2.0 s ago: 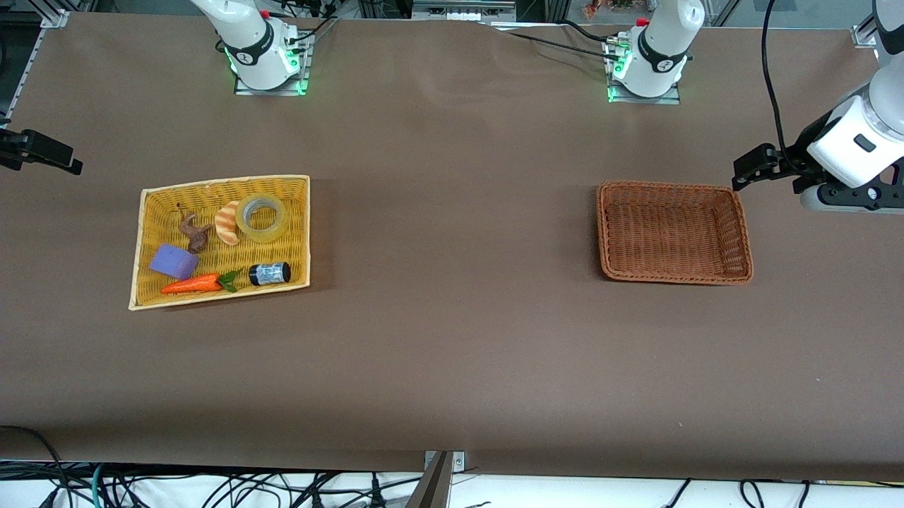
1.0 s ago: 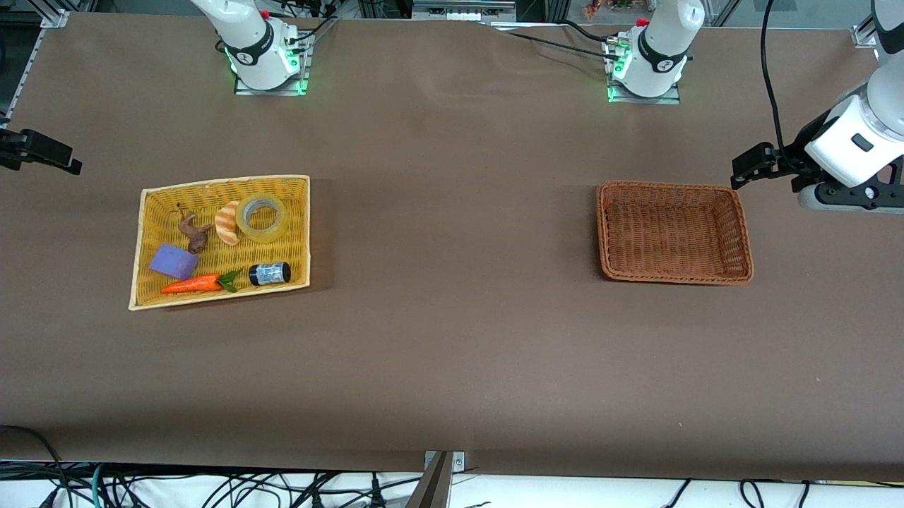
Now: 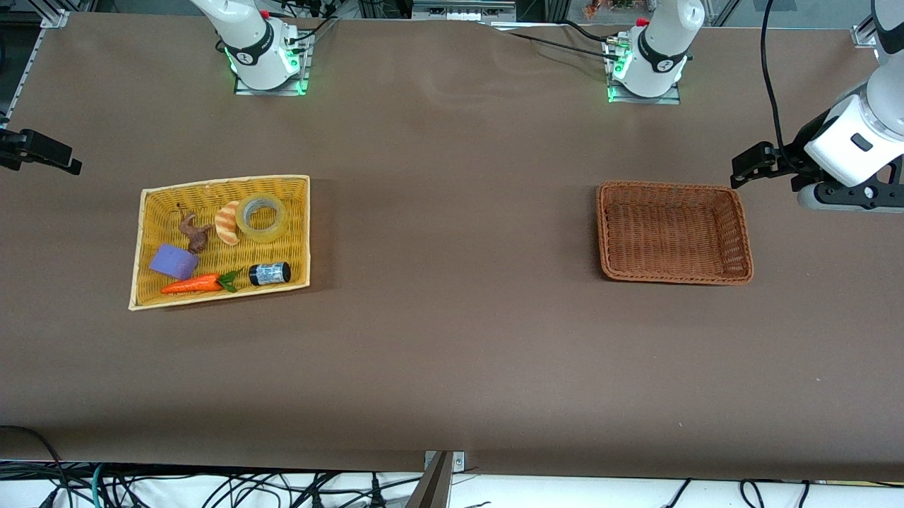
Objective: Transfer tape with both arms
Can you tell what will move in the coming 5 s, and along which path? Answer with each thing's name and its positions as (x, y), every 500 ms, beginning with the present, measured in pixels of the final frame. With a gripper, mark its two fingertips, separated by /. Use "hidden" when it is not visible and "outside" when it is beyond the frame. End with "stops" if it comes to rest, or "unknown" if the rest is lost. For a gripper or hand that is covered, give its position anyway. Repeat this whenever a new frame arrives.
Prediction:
yellow tape roll: (261, 217) (261, 217) (261, 217) (261, 217) (261, 217) (263, 218) (265, 219) (268, 220) (259, 221) (255, 221) (365, 217)
robot's right gripper: (22, 165)/(78, 169) (27, 168)/(82, 172) (95, 217)/(141, 219) (182, 237)/(221, 235) (215, 233)/(252, 230) (224, 229)/(260, 226) (227, 228)/(263, 222) (239, 228)/(257, 224) (242, 230)/(250, 228) (218, 227)/(228, 225) (330, 220)/(341, 219)

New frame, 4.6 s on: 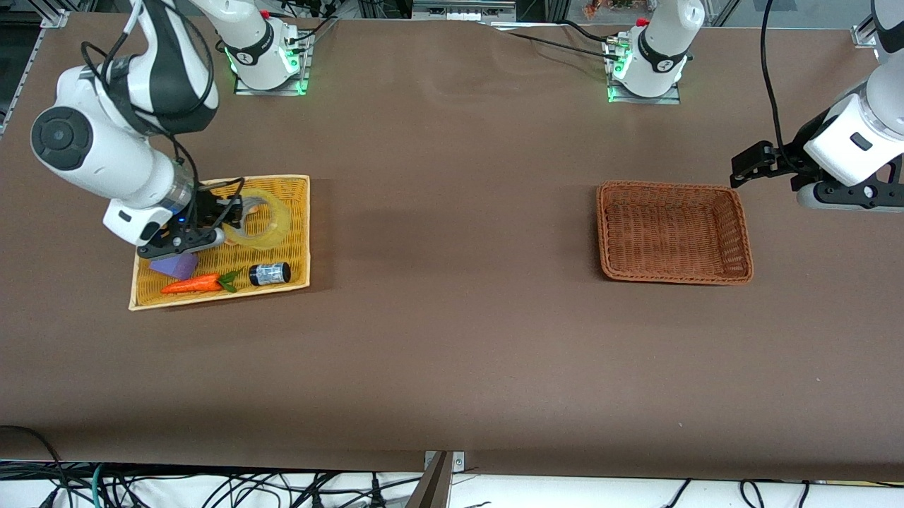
yellow tape roll: (260, 220) (389, 216) (453, 223) (462, 226) (466, 227) (466, 227) (466, 227) (466, 227) (466, 227) (477, 228) (507, 230)
robot's left gripper: (734, 181)/(789, 184) (732, 181)/(787, 184) (732, 180)/(787, 184) (736, 181)/(791, 184) (716, 186)/(766, 188) (670, 183)/(720, 187) (547, 208)/(588, 208) (480, 212)/(517, 211) (465, 219)/(498, 216) (480, 226)/(489, 225) (525, 227)/(534, 227)
robot's right gripper: (226, 227)/(236, 225) (356, 219)/(366, 219) (424, 225)/(433, 224) (440, 231)/(449, 230) (444, 233)/(453, 232) (436, 239)/(463, 237) (335, 244)/(381, 240) (143, 236)/(195, 235) (56, 215)/(110, 218) (35, 195)/(86, 209) (37, 167)/(89, 182)

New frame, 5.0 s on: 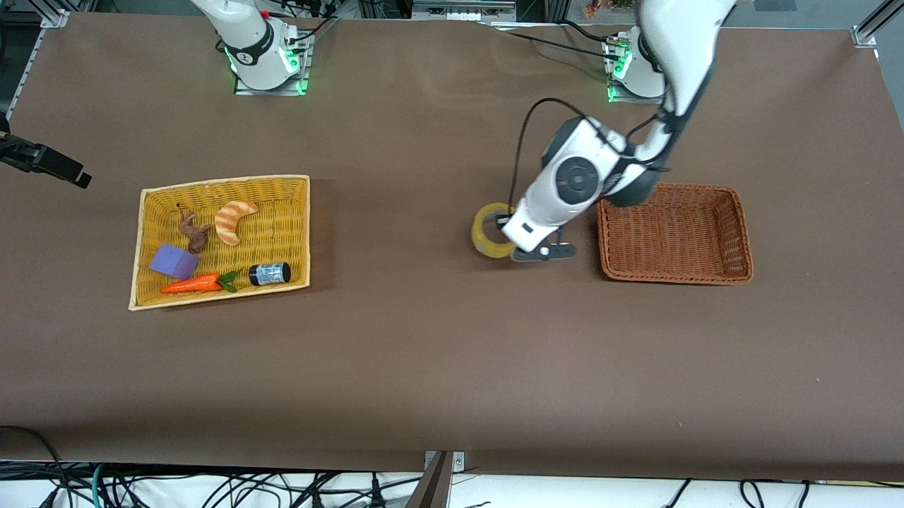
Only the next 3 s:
yellow tape roll: (496, 230) (614, 225) (636, 230) stops
robot's left gripper: (515, 228)/(524, 227) (637, 230)/(647, 232) (655, 234)/(663, 236) (646, 235)/(669, 243) (673, 225)/(716, 238) (709, 182)/(764, 200) (715, 187)/(771, 197)

